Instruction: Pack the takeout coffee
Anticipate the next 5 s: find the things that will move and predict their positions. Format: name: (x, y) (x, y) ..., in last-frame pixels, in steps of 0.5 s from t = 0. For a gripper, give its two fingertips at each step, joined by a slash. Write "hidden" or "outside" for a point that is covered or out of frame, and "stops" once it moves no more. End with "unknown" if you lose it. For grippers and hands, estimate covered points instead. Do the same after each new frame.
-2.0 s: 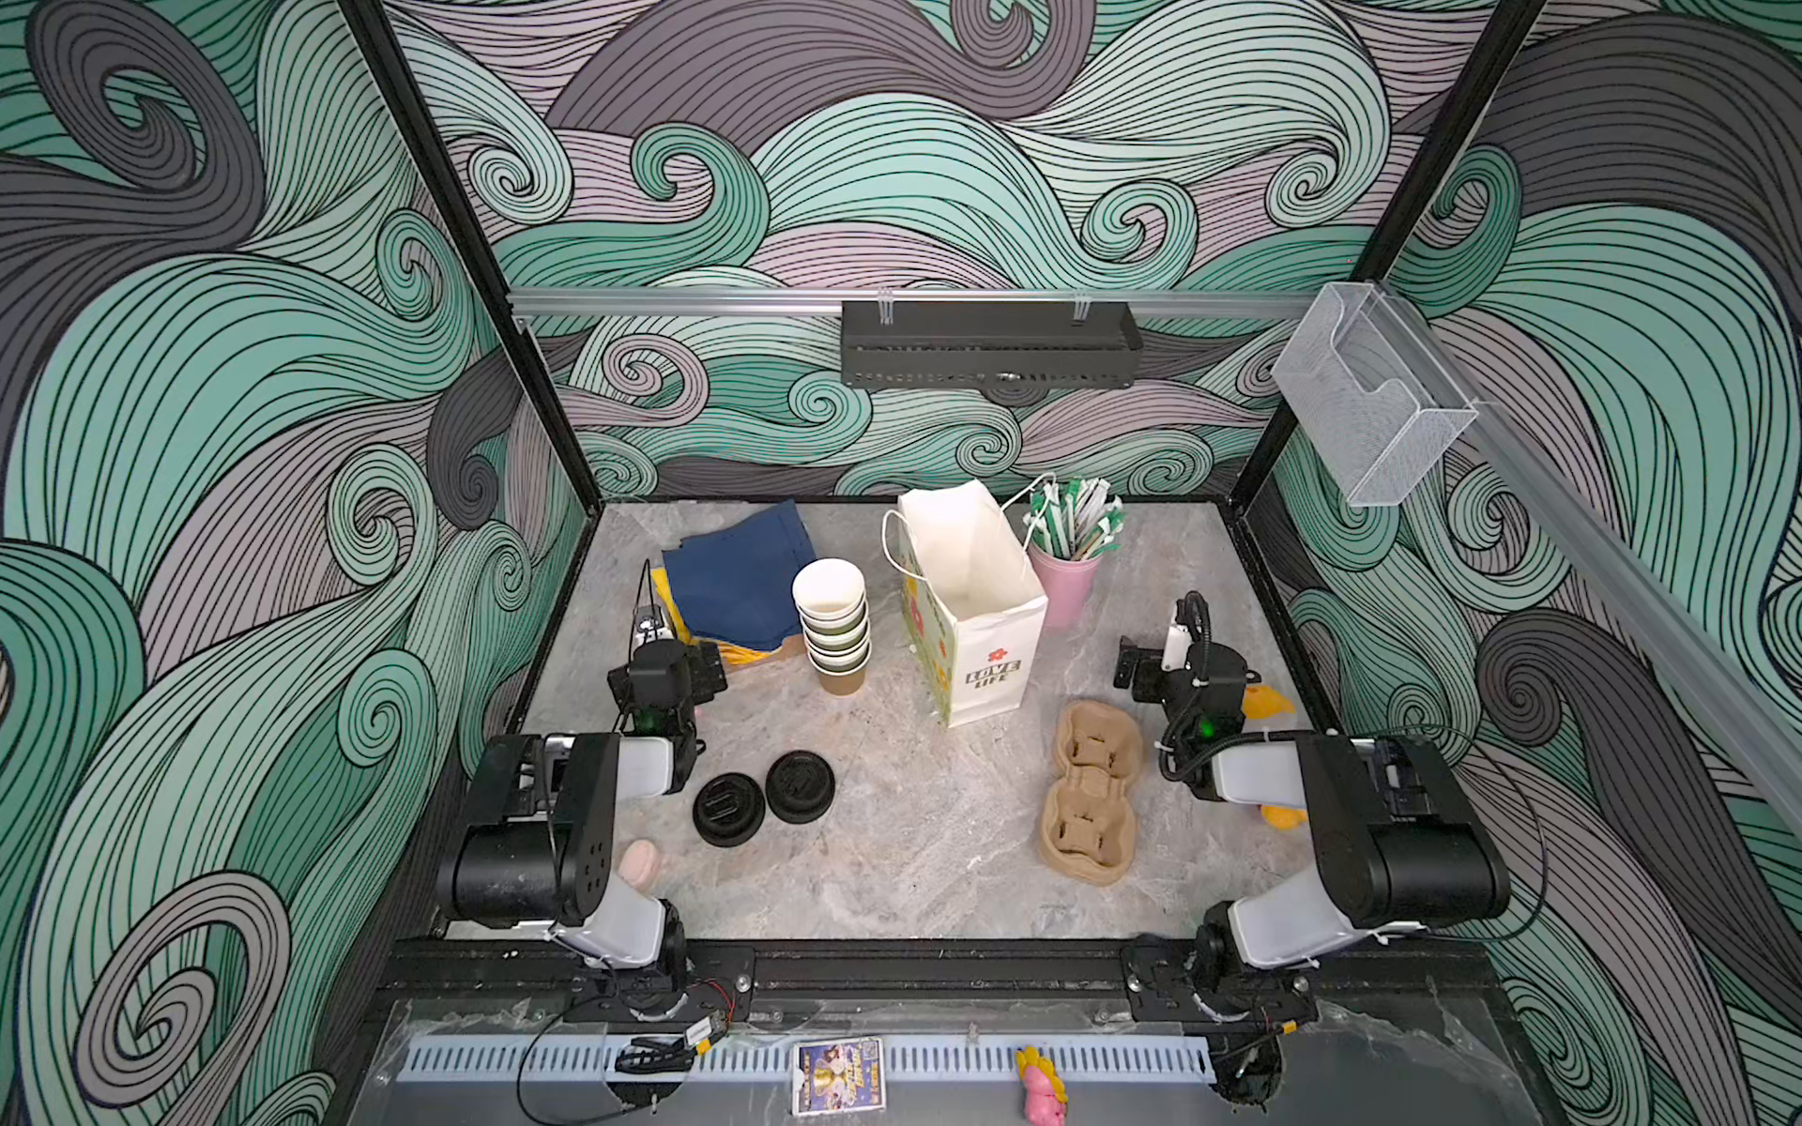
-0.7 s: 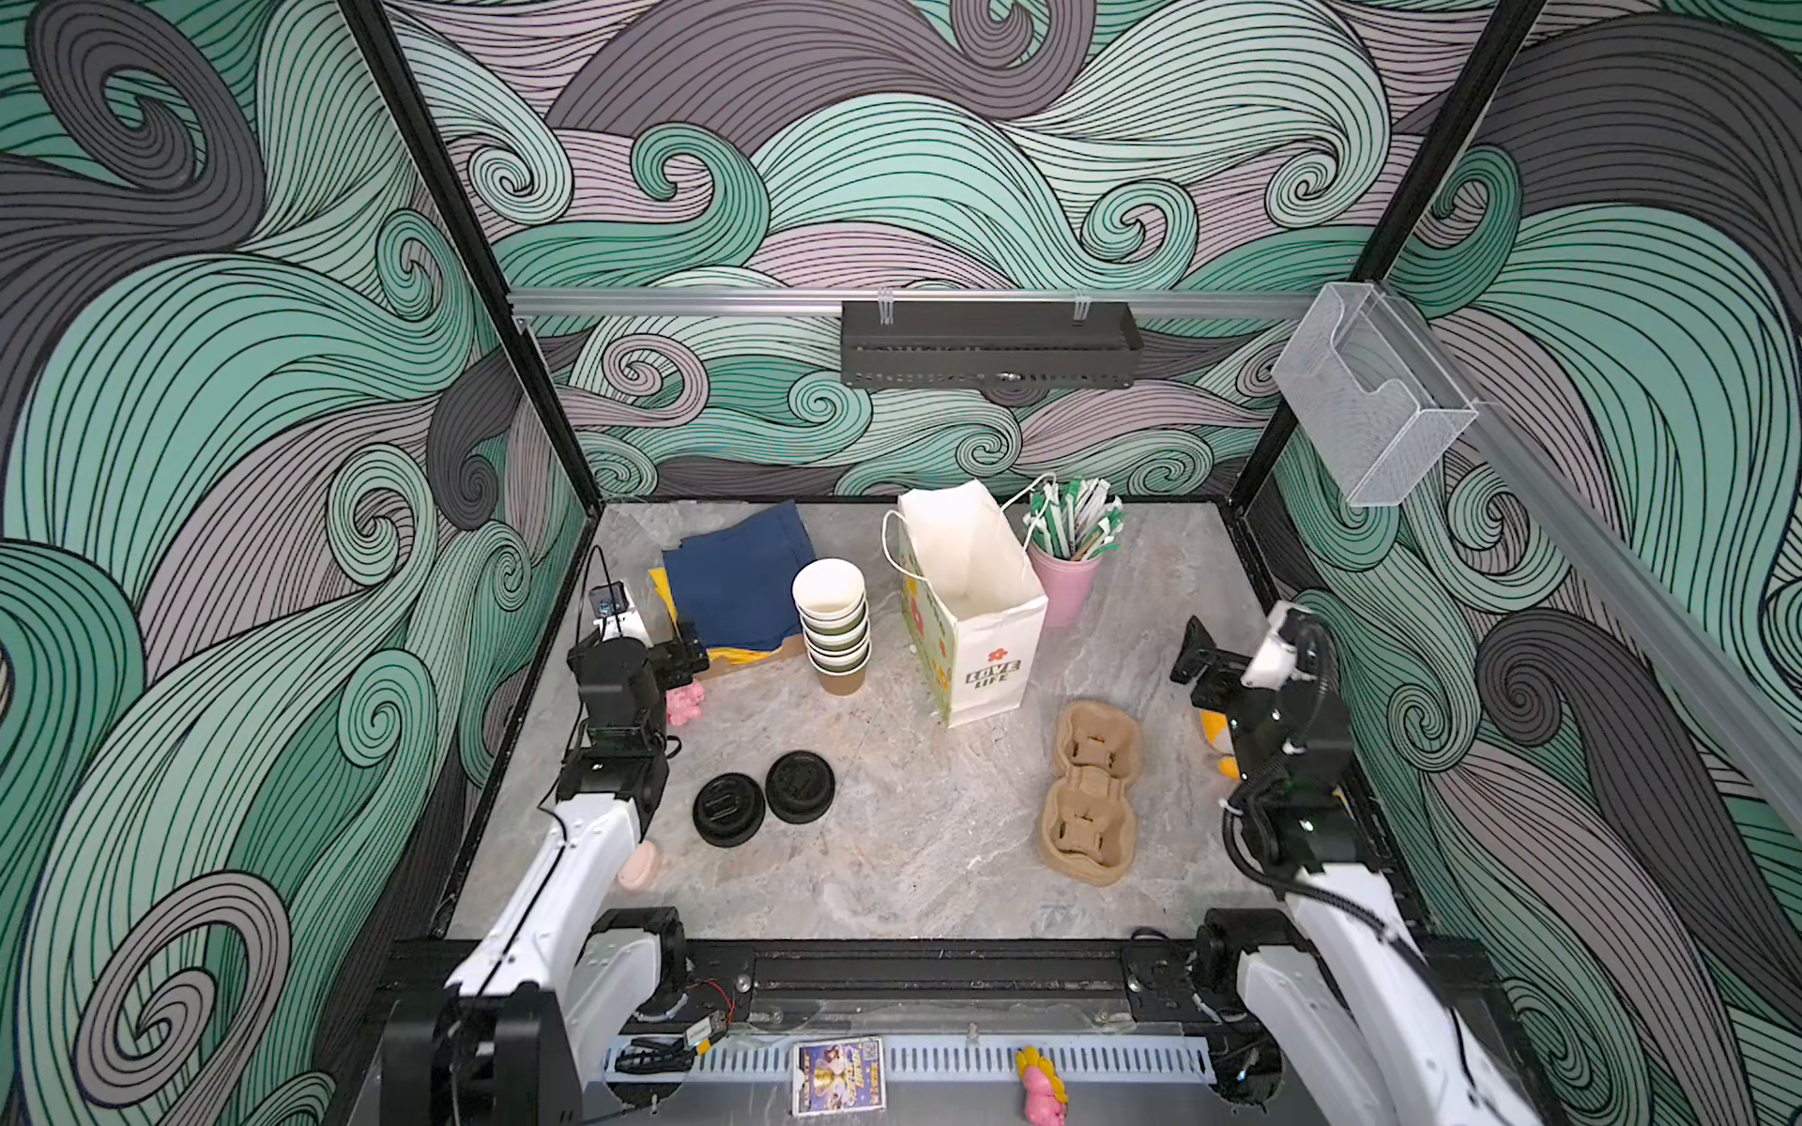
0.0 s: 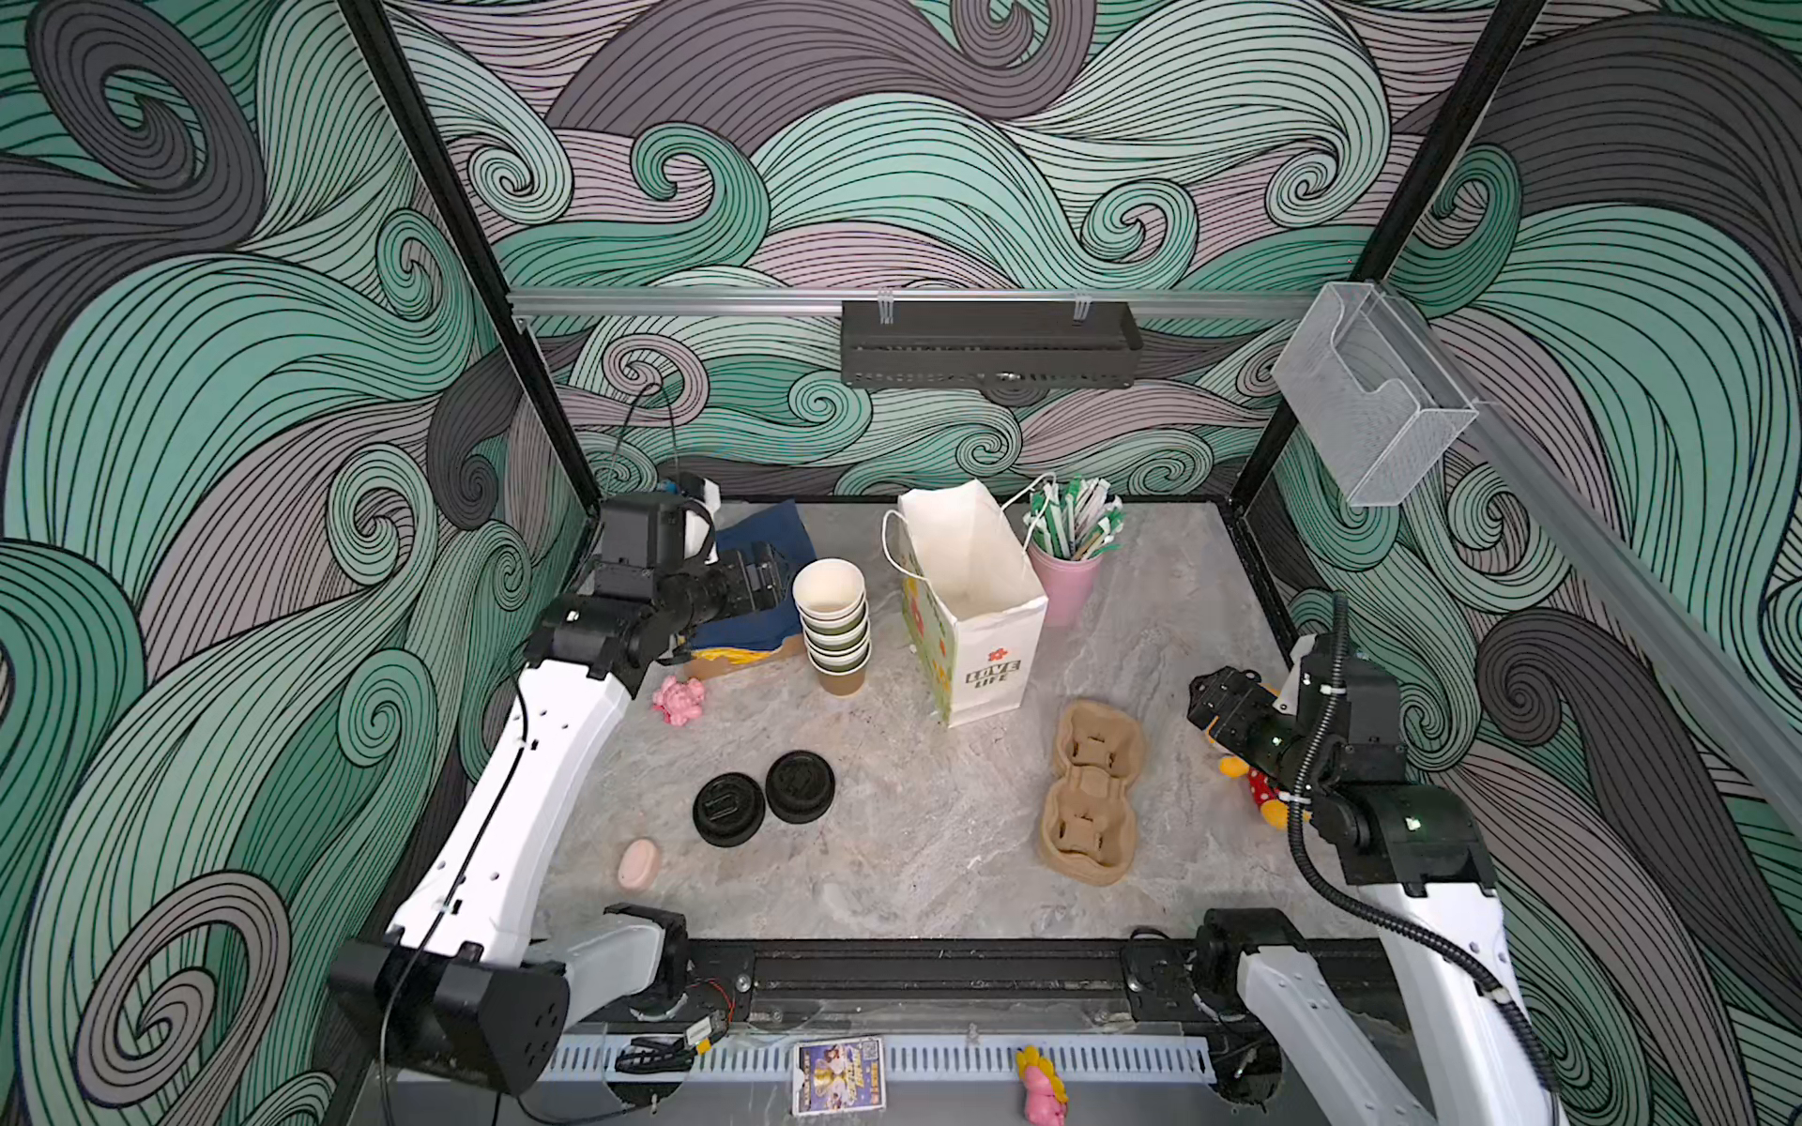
robot's left gripper: (729, 579)/(790, 565) (774, 588)/(817, 580) (791, 582)/(811, 579) (799, 590)/(801, 589) (798, 582)/(799, 581) (799, 572)/(801, 571) (797, 578)/(798, 578) (787, 561)/(789, 561) stops
robot's right gripper: (1193, 683)/(1253, 725) (1208, 699)/(1271, 742) (1215, 702)/(1279, 745) (1218, 702)/(1284, 743) (1219, 700)/(1285, 741) (1222, 704)/(1288, 746) (1229, 703)/(1296, 745) (1228, 706)/(1297, 748) (1141, 646)/(1196, 664) (908, 686)/(956, 643) (853, 705)/(857, 630)

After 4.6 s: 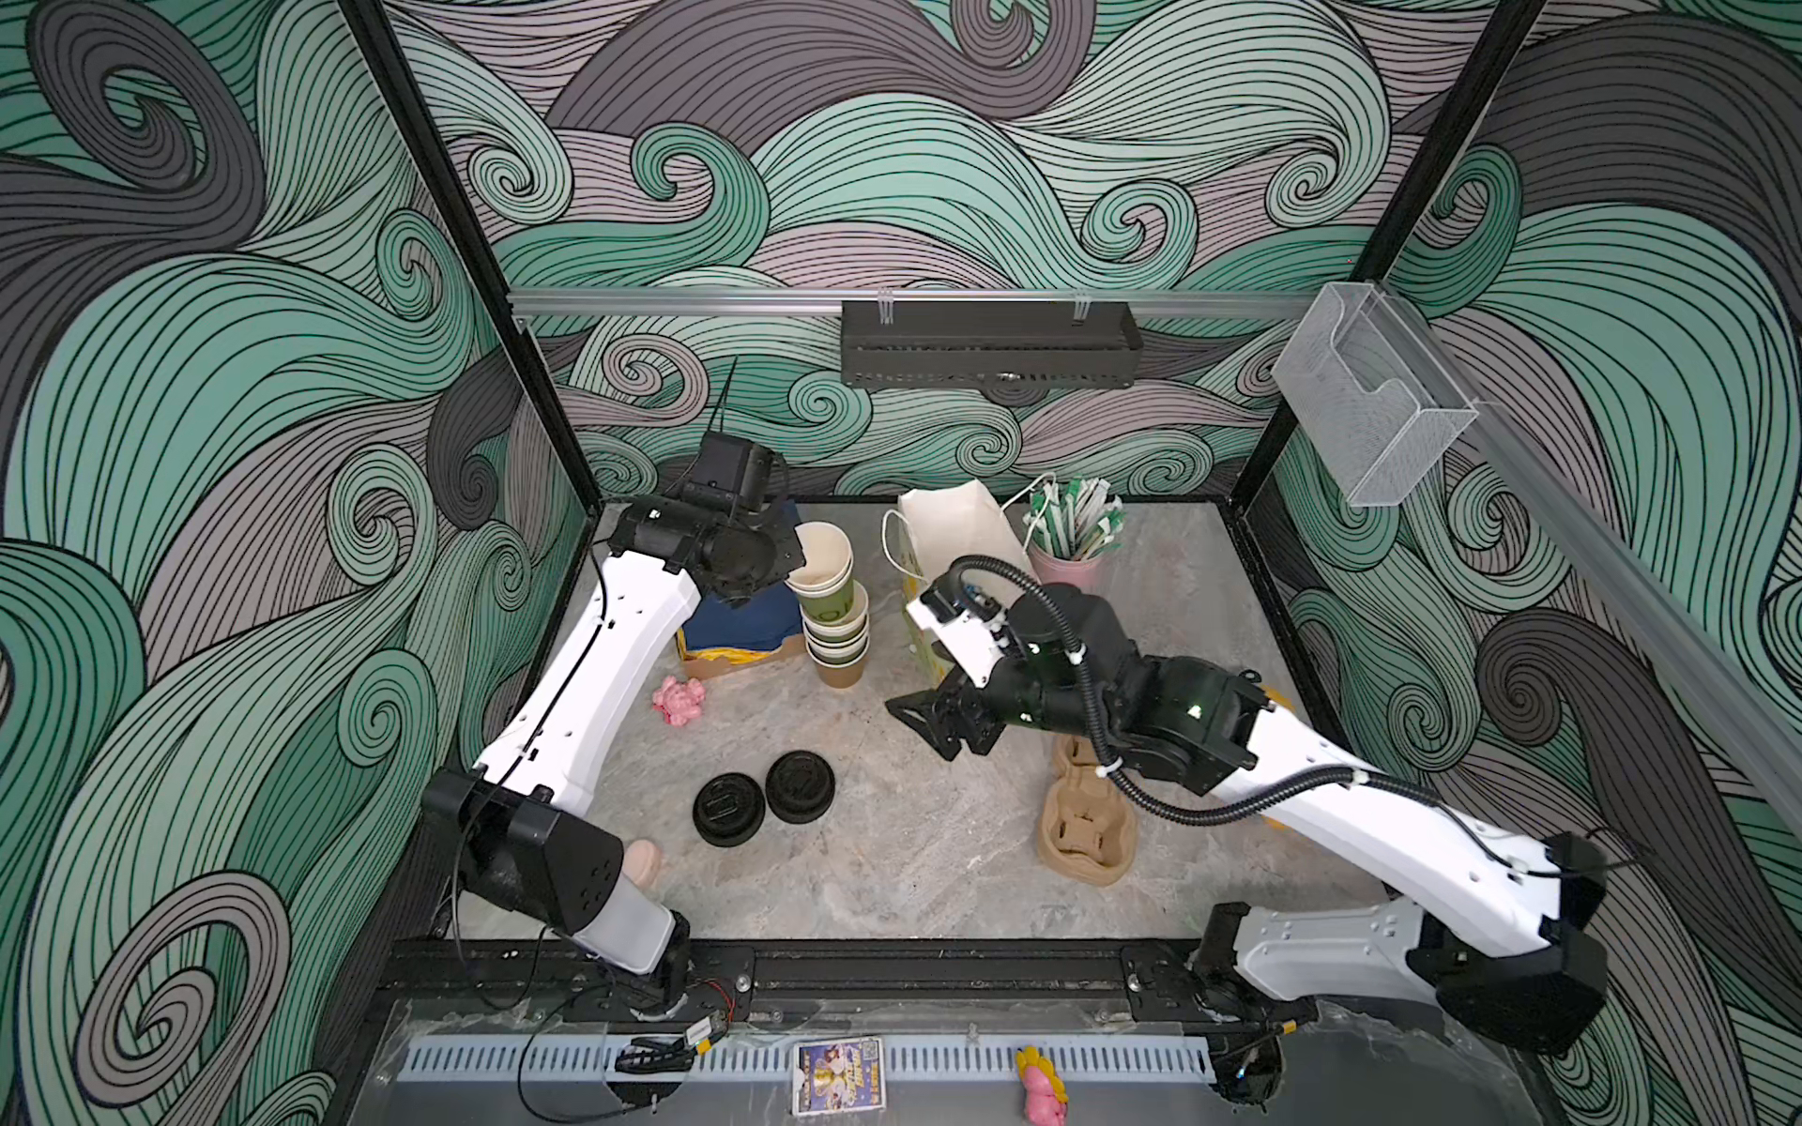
green paper cup: (819, 569) (822, 577) (822, 577) (824, 576) (825, 575) (820, 577) (822, 567) (809, 542) (842, 693) (878, 782) (892, 781)
robot's left gripper: (780, 564)/(782, 564) (783, 570)/(784, 570) (783, 574)/(785, 573) (786, 569)/(788, 568) (787, 575)/(788, 574) (786, 577)/(788, 576) (785, 570)/(786, 569) (769, 548)/(771, 547) (773, 631)/(775, 630) (850, 761)/(852, 761) (869, 754)/(871, 754)
robot's right gripper: (891, 703)/(934, 650) (853, 698)/(853, 624) (836, 664)/(828, 596) (846, 673)/(834, 609) (840, 660)/(830, 599) (836, 657)/(827, 599) (836, 662)/(827, 604) (882, 697)/(894, 615) (1013, 728)/(1069, 680) (1036, 734)/(1098, 699) (1059, 737)/(1123, 707)

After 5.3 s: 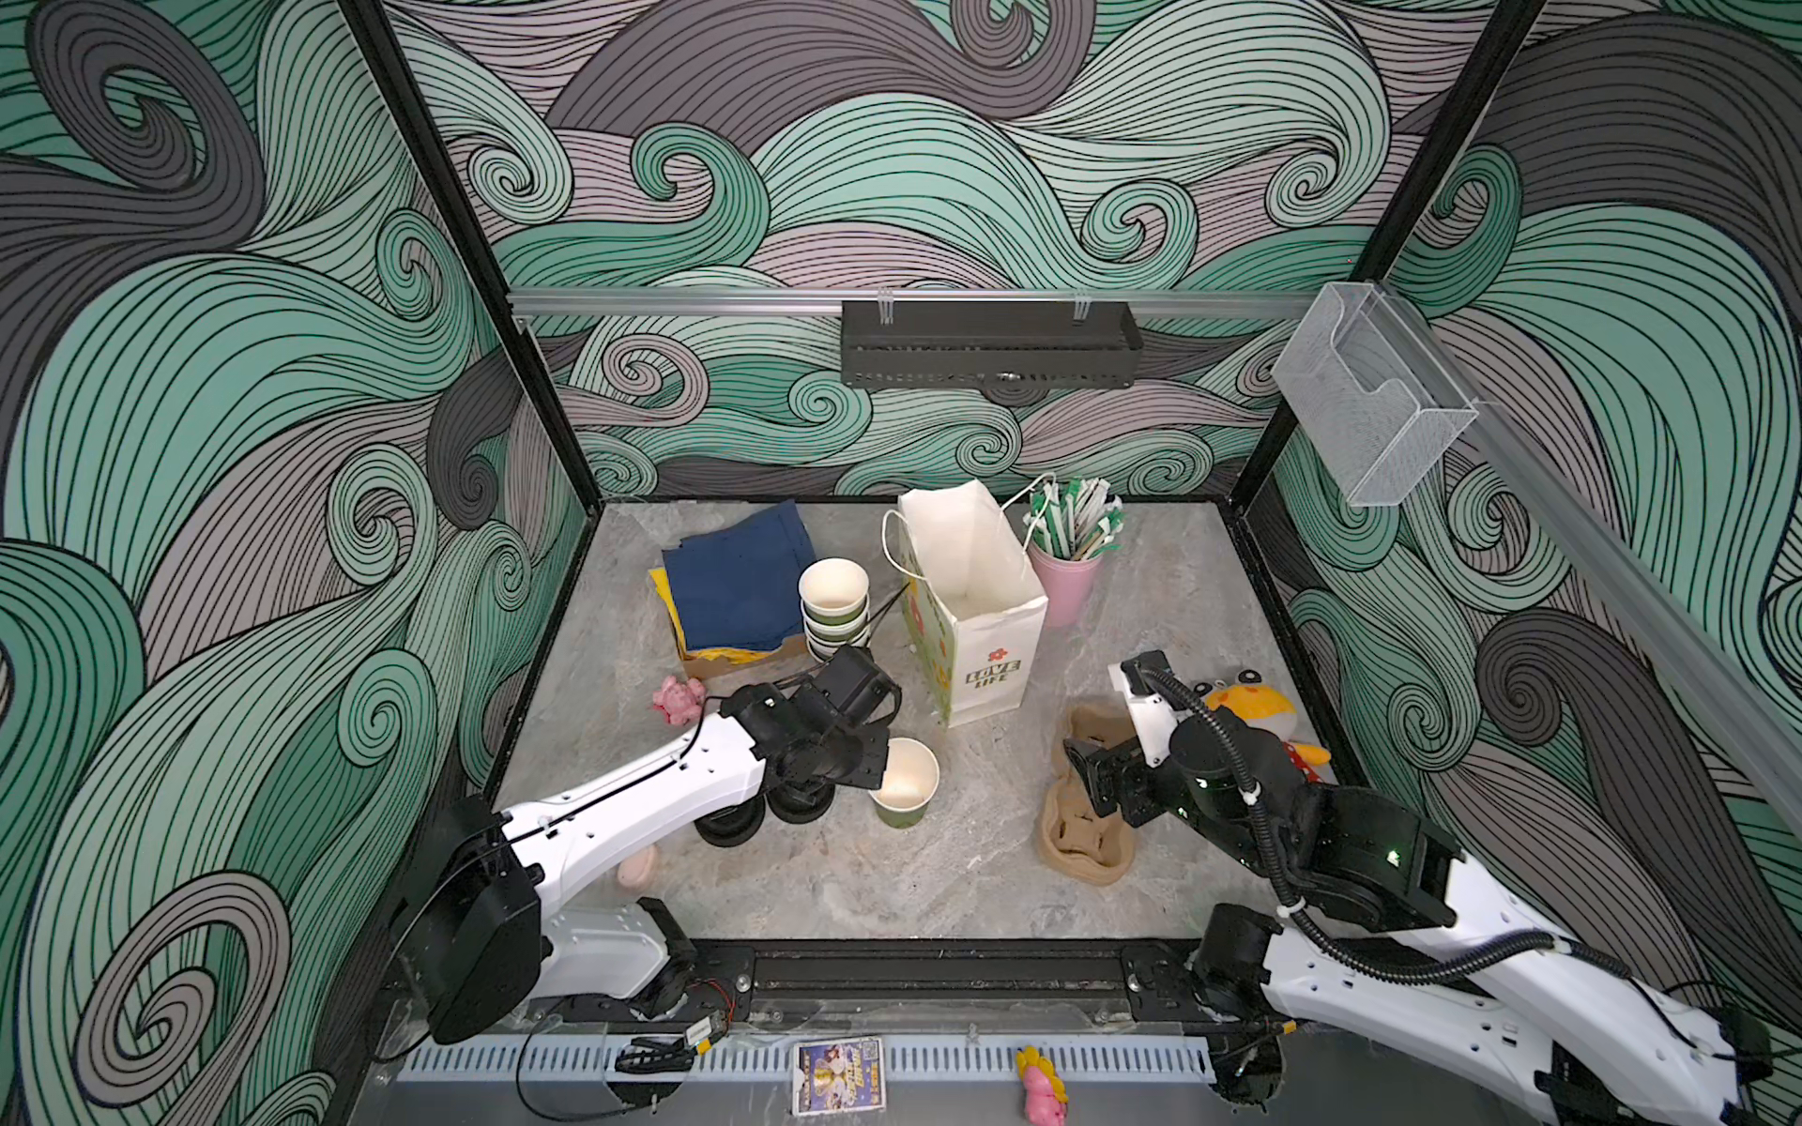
black plastic lid: (800, 783) (800, 783) (800, 783) (800, 783) (800, 783) (800, 783) (800, 783) (800, 782) (800, 780) (856, 783) (893, 783)
robot's left gripper: (851, 757)/(885, 762) (749, 656)/(808, 644) (578, 684)/(627, 635) (511, 722)/(555, 670) (514, 733)/(559, 680) (523, 732)/(567, 681) (525, 728)/(569, 678) (528, 724)/(572, 676) (530, 724)/(575, 675) (548, 737)/(592, 688) (653, 739)/(694, 699)
robot's right gripper: (1065, 744)/(1129, 713) (996, 764)/(1045, 712) (804, 807)/(844, 744) (753, 802)/(805, 752) (766, 800)/(821, 759) (776, 794)/(825, 761) (775, 788)/(825, 757) (778, 792)/(825, 763) (776, 788)/(821, 758) (794, 786)/(841, 747) (884, 796)/(935, 758)

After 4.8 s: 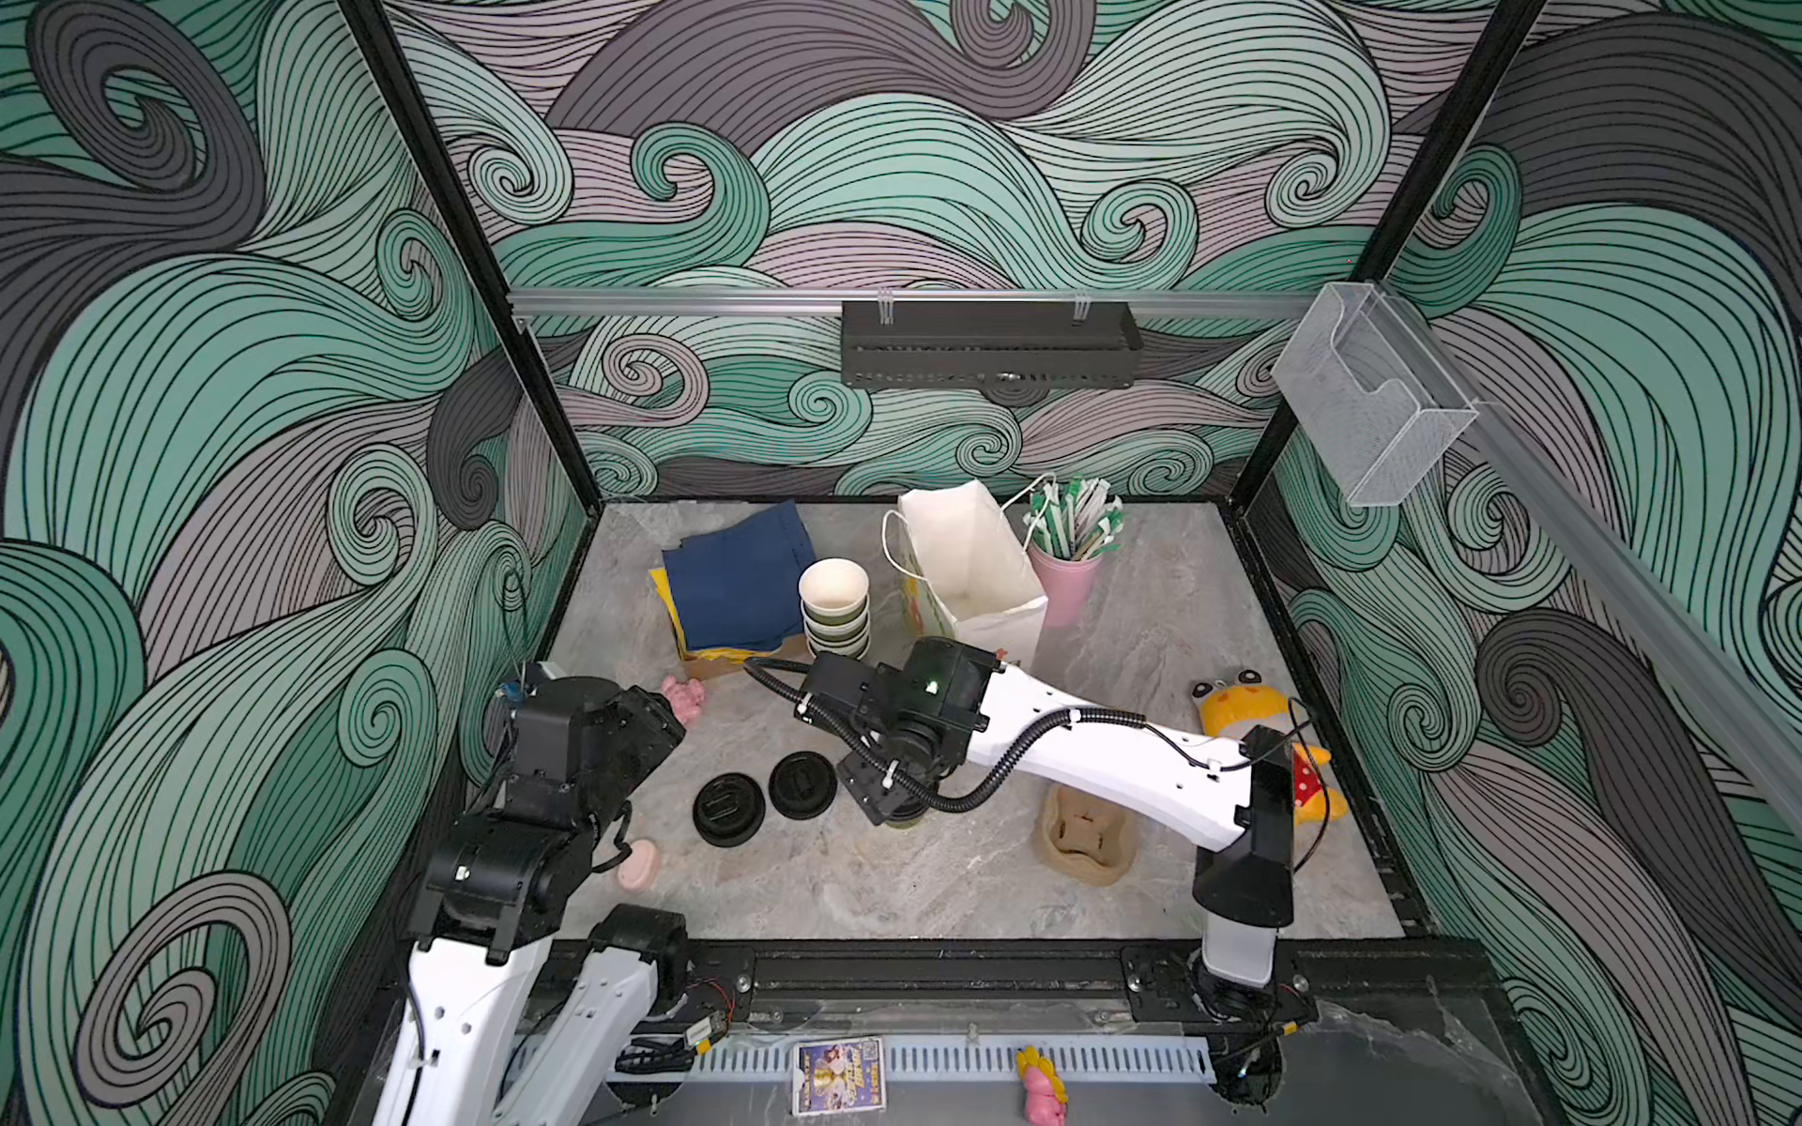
robot's left gripper: (621, 741)/(664, 698) (664, 734)/(704, 695) (665, 735)/(705, 695) (665, 735)/(705, 695) (665, 735)/(705, 695) (698, 743)/(737, 706) (766, 779)/(797, 751) (820, 798)/(845, 771) (850, 804)/(871, 784) (860, 798)/(874, 786) (862, 797)/(877, 785)

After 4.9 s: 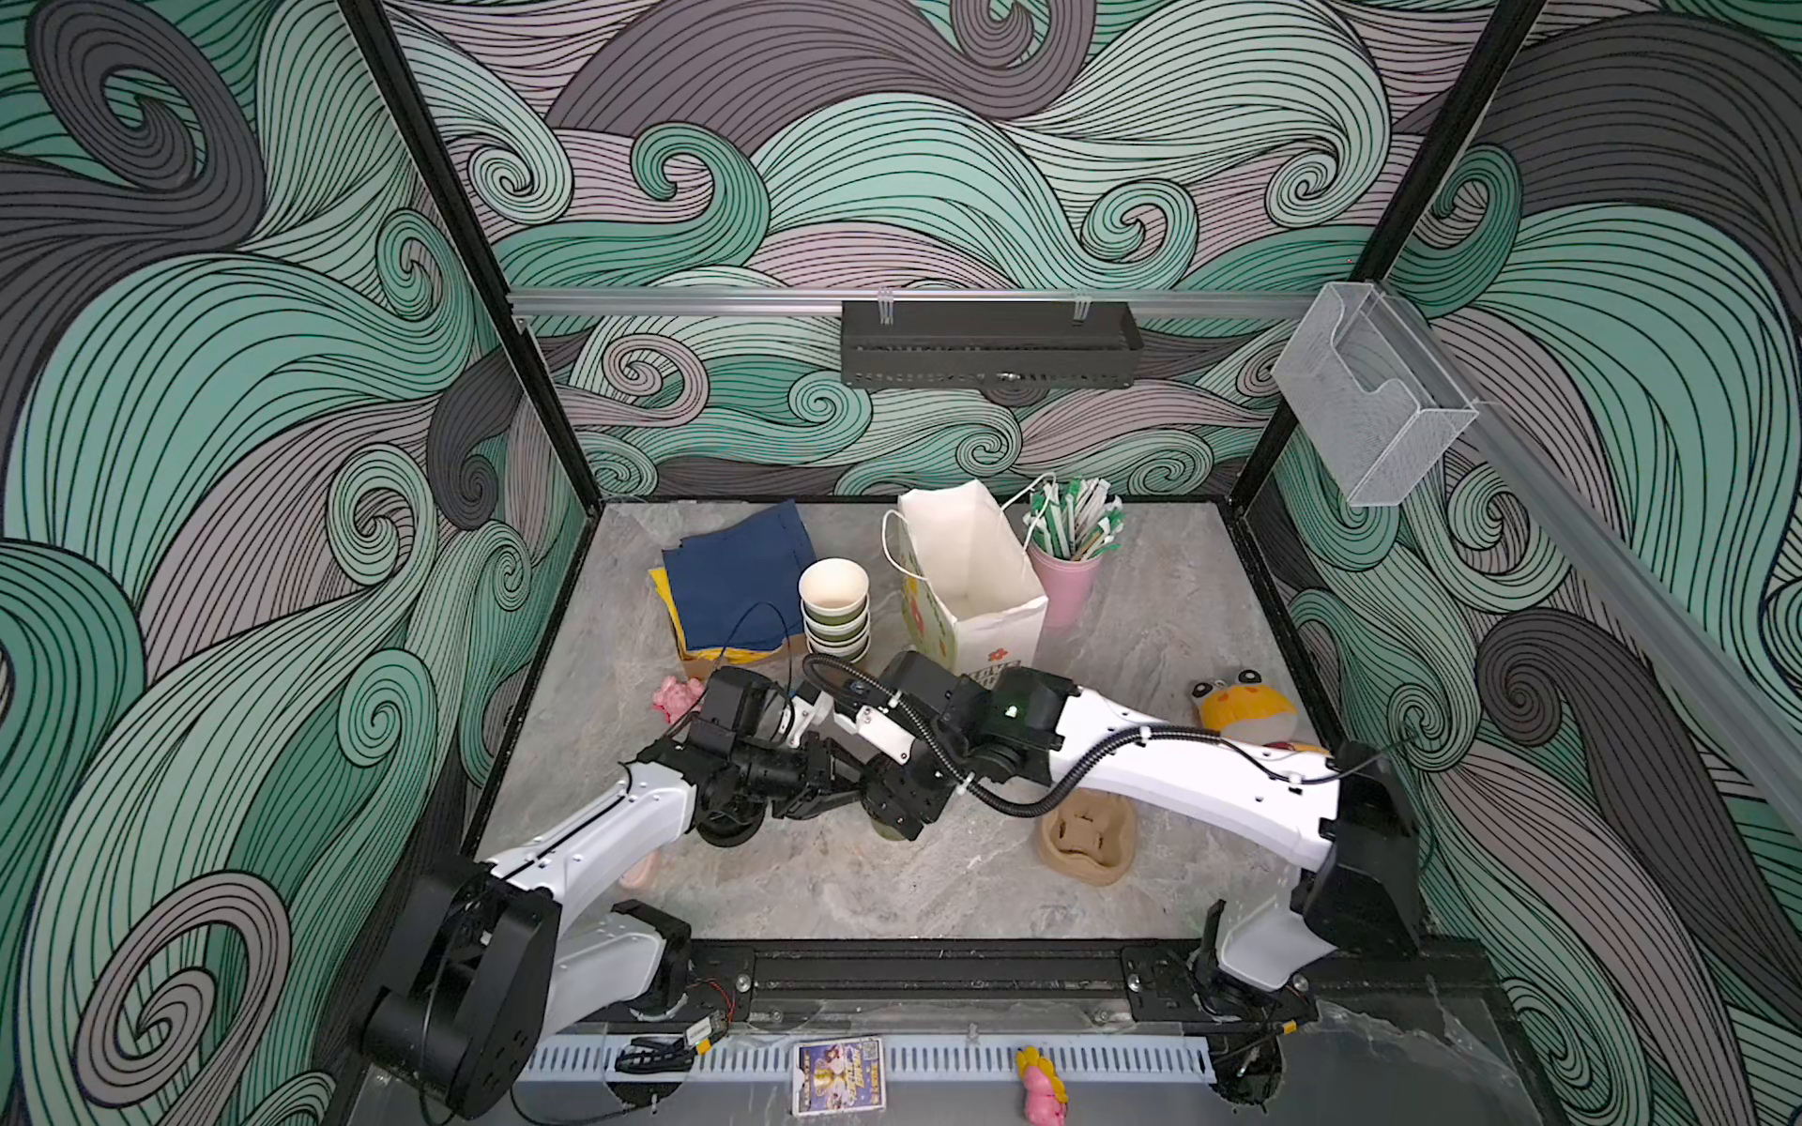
robot's right gripper: (872, 814)/(910, 753) (954, 822)/(986, 815) (919, 798)/(949, 804) (918, 794)/(938, 799) (913, 793)/(935, 799) (931, 791)/(958, 796) (935, 809)/(952, 813) (928, 811)/(944, 814) (930, 813)/(944, 816) (932, 817)/(961, 821) (919, 828)/(951, 834)

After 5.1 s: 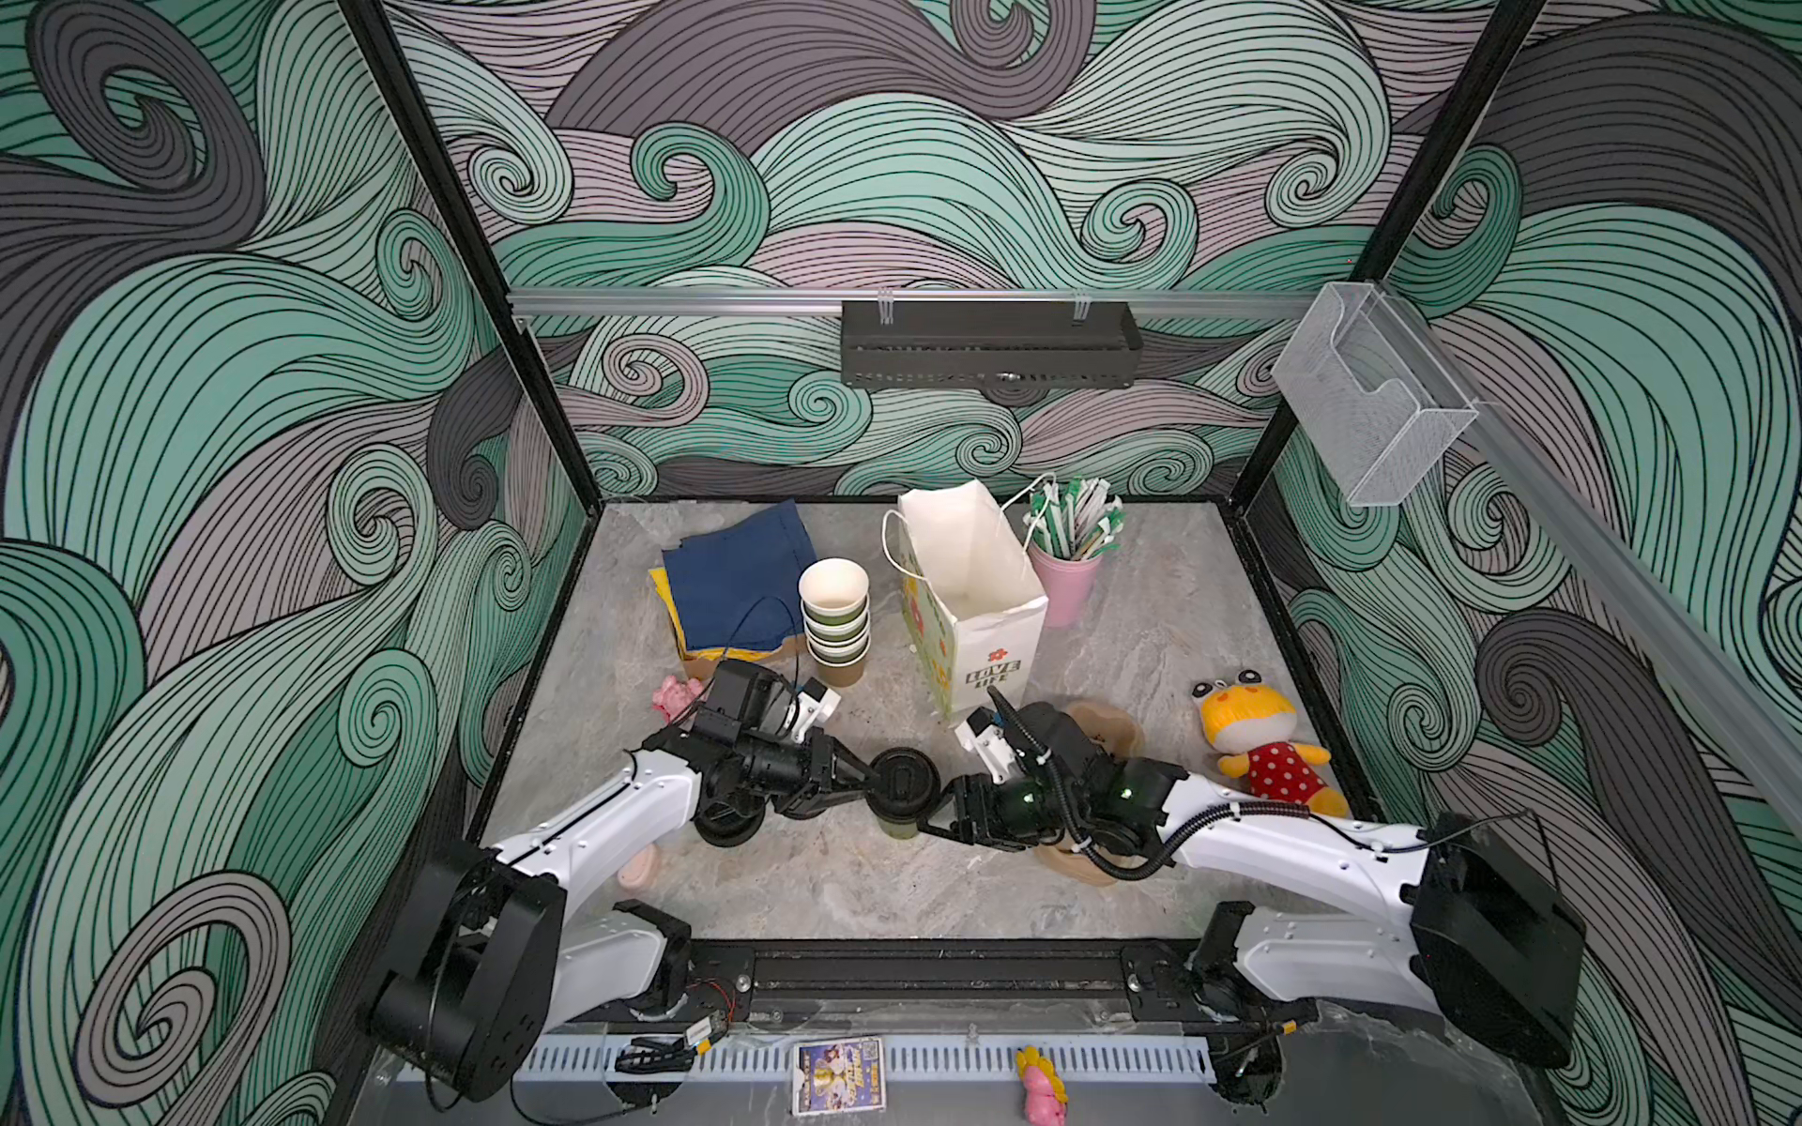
robot's right gripper: (918, 826)/(949, 833) (907, 820)/(940, 828) (910, 817)/(944, 826) (924, 809)/(955, 815) (950, 782)/(969, 789) (939, 766)/(949, 772) (941, 764)/(951, 770) (944, 769)/(948, 771) (944, 771)/(948, 774) (948, 772)/(961, 780) (974, 777)/(1001, 790)

